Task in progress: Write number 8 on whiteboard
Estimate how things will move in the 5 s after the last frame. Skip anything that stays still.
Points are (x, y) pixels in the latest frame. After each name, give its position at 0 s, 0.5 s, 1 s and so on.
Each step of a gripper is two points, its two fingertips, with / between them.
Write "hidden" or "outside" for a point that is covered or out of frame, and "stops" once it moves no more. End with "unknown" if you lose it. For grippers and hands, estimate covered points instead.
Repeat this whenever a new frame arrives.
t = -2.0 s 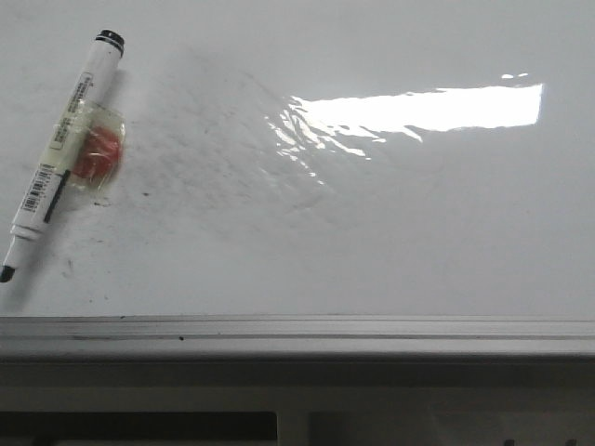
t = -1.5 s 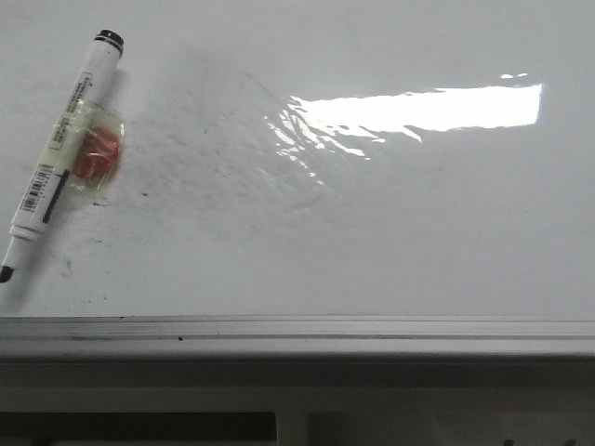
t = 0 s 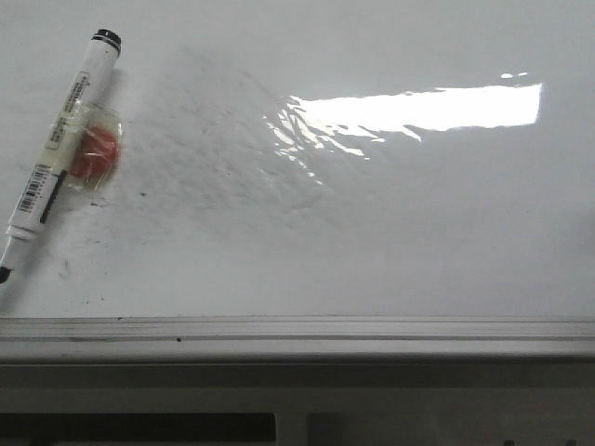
white marker with taped red magnet: (65, 154) (79, 160) (114, 175) (141, 198) (145, 182) (198, 126) (252, 70) (304, 15) (261, 84) (219, 112) (176, 125)
left gripper: outside (62, 215)/(39, 191) (108, 231)/(84, 197) (139, 251)/(123, 203) (143, 249)/(125, 197) outside outside outside (186, 194)/(144, 127) (220, 191)/(193, 142) (189, 178)/(164, 158)
right gripper: outside outside outside (209, 133)/(232, 146) (152, 152)/(178, 164) outside outside outside (253, 58)/(296, 61) (226, 56)/(273, 61) (213, 60)/(294, 64)

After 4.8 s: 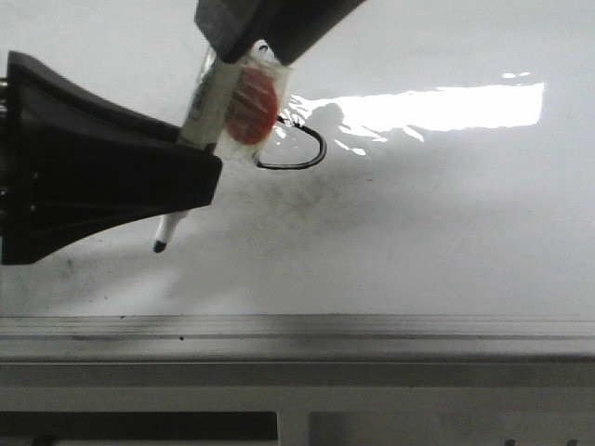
white marker with taped red magnet: (210, 121) (125, 131) (131, 138) (134, 140) (134, 140) (134, 140) (134, 140) (134, 140) (131, 141) (127, 141) (124, 142)
left gripper: (217, 181)/(190, 146) (147, 173)/(125, 177) (138, 134)/(103, 157) outside outside outside outside outside outside outside outside
right gripper: (218, 51)/(275, 56) (205, 72)/(322, 76) outside outside outside outside outside outside outside outside outside

